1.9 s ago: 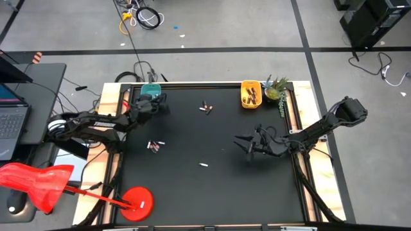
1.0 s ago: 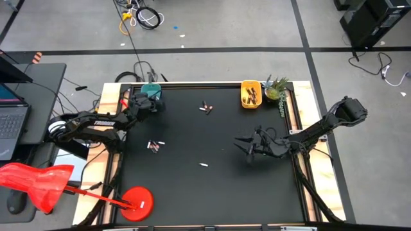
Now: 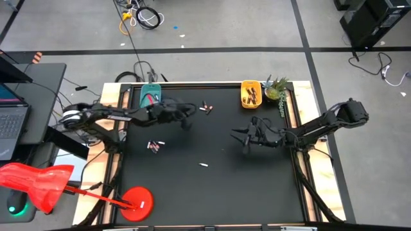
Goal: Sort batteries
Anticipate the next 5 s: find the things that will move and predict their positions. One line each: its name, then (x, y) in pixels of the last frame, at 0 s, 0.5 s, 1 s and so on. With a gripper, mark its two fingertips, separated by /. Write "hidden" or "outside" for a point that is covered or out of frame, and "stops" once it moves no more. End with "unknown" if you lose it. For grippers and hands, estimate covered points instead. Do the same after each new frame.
left gripper: (191, 109)/(191, 117) (200, 147)/(198, 154) (205, 163)/(202, 171) (204, 162)/(201, 169) (202, 164)/(201, 167) (188, 142)/(187, 145) (173, 120)/(174, 123) (163, 105)/(164, 108) (154, 96)/(156, 98) (153, 96)/(158, 101) (170, 111)/(170, 118)

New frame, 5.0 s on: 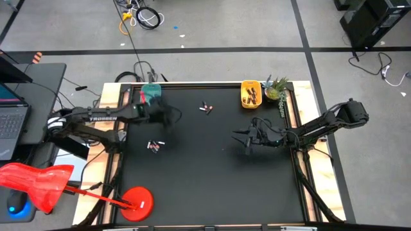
white battery: (161, 143) hidden hidden hidden hidden (196, 115) (204, 113) stops
white battery: (154, 148) (154, 148) hidden hidden hidden (144, 158) hidden (146, 157) (146, 157) hidden hidden
black and copper battery: (155, 145) hidden hidden hidden hidden (152, 149) hidden (160, 142) (164, 138) (168, 133) (173, 128)
black and copper battery: (153, 150) (153, 150) (153, 150) (149, 154) (142, 160) (136, 166) (134, 168) hidden hidden hidden hidden
red desk lamp: (69, 191) (69, 191) (69, 191) (69, 191) (69, 191) (69, 191) (69, 191) (69, 191) (69, 182) stops
left gripper: (170, 111)/(170, 118) (166, 138)/(164, 145) (163, 140)/(161, 146) (163, 134)/(162, 141) (166, 124)/(165, 130) (166, 137)/(164, 143) (159, 177)/(153, 182) (153, 195)/(147, 199) (148, 195)/(141, 200) (147, 189)/(141, 194) (146, 185)/(140, 190)
right gripper: (232, 132)/(231, 137) (232, 132)/(231, 137) (232, 132)/(231, 138) (232, 133)/(231, 139) (232, 133)/(231, 139) (233, 131)/(232, 136) (234, 123)/(232, 129) (234, 116)/(232, 121) stops

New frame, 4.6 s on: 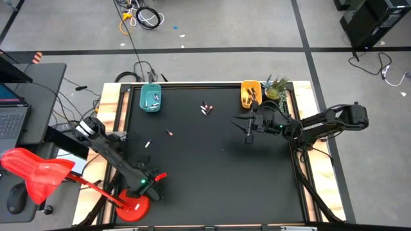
black and copper battery: (169, 132) (174, 127) (180, 121) (186, 116) (191, 111) (195, 107) (197, 105) stops
left gripper: (148, 187)/(141, 192) (145, 184)/(140, 189) (143, 181)/(139, 186) (141, 180)/(138, 183) (143, 180)/(141, 183) (161, 173)/(159, 176) (187, 162)/(186, 165) (206, 150)/(206, 153) (214, 139)/(213, 143) (221, 129)/(221, 132) (222, 126)/(222, 130)
right gripper: (232, 117)/(231, 121) (232, 117)/(231, 122) (232, 117)/(231, 122) (232, 117)/(231, 123) (232, 117)/(231, 123) (232, 119)/(230, 124) (231, 123)/(230, 127) (230, 125)/(229, 130) (228, 125)/(227, 131) (226, 126)/(226, 133) (223, 123)/(221, 130)

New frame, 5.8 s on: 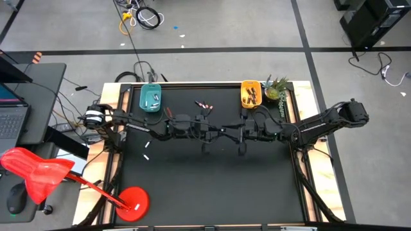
black and copper battery: (224, 130) (224, 129) (223, 128) (225, 118) (233, 104) hidden hidden hidden hidden hidden (247, 98)
left gripper: (225, 128)/(225, 131) (225, 128)/(225, 131) (225, 126)/(225, 133) (219, 127)/(218, 136) (215, 133)/(214, 142) (207, 135)/(205, 144) (192, 134)/(190, 143) (178, 133)/(176, 142) (173, 144)/(170, 152) (168, 154)/(164, 162) (162, 159)/(156, 166)
right gripper: (222, 126)/(221, 133) (222, 127)/(221, 131) (221, 127)/(221, 130) (224, 117)/(223, 120) (233, 102)/(232, 104) (235, 98)/(234, 100) (233, 99)/(231, 103) (231, 100)/(227, 106) (228, 107)/(226, 113) (226, 113)/(224, 119) (224, 118)/(223, 124)

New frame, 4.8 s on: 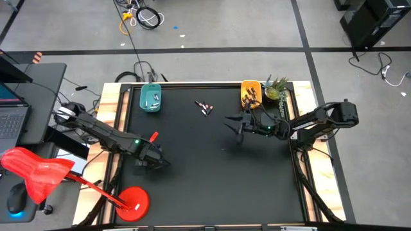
left gripper: (166, 160)/(160, 167) (157, 157)/(151, 164) (151, 155)/(145, 162) (149, 155)/(144, 160) (148, 156)/(146, 159) (153, 148)/(151, 151) (160, 138)/(159, 141) (166, 128)/(166, 131) (162, 119)/(162, 122) (156, 110)/(157, 113) (155, 108)/(155, 112)

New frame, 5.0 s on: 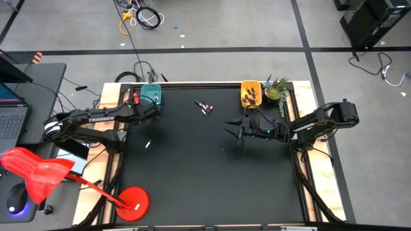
left gripper: (155, 108)/(155, 112) (154, 106)/(155, 109) (153, 103)/(155, 106) (153, 101)/(155, 104) (152, 100)/(156, 105) (155, 103)/(159, 109) (160, 109)/(162, 116) (161, 112)/(163, 118) (160, 108)/(162, 115) (158, 105)/(161, 111) (157, 104)/(160, 110)

